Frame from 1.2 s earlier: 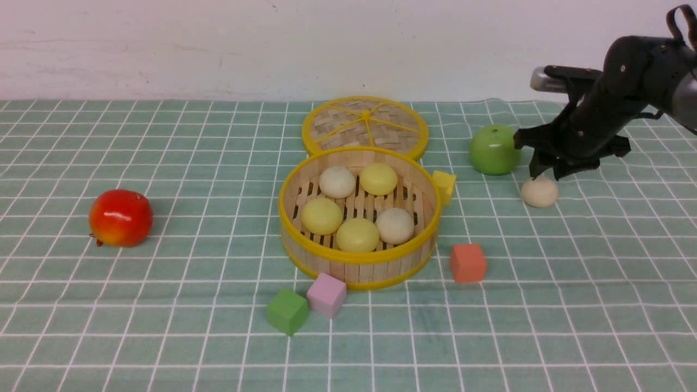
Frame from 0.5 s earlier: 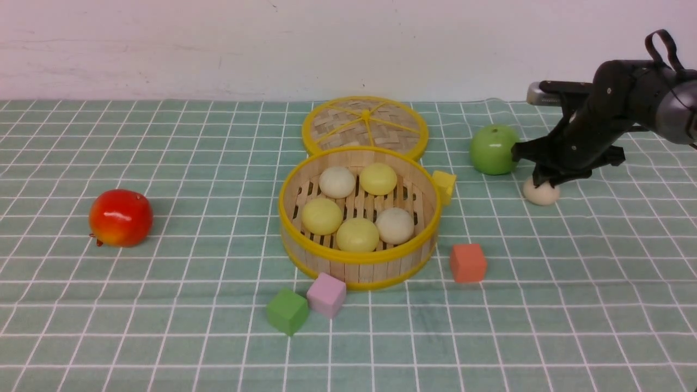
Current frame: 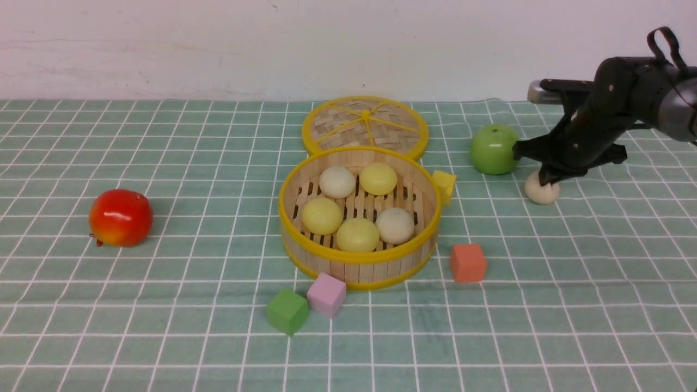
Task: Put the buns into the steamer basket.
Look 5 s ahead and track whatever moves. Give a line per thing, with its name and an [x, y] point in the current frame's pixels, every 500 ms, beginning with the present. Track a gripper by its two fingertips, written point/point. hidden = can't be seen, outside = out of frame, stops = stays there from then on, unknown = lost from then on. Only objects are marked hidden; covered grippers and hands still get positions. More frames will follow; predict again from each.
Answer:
white bun: [541, 188] [471, 182] [413, 179] [410, 193] [407, 201] stops
robot's right gripper: [542, 179]/[544, 179] [461, 134]/[463, 134] [413, 172]/[414, 172] [403, 186]/[423, 185] [480, 49]/[503, 48] [669, 92]/[669, 92] outside outside outside outside outside

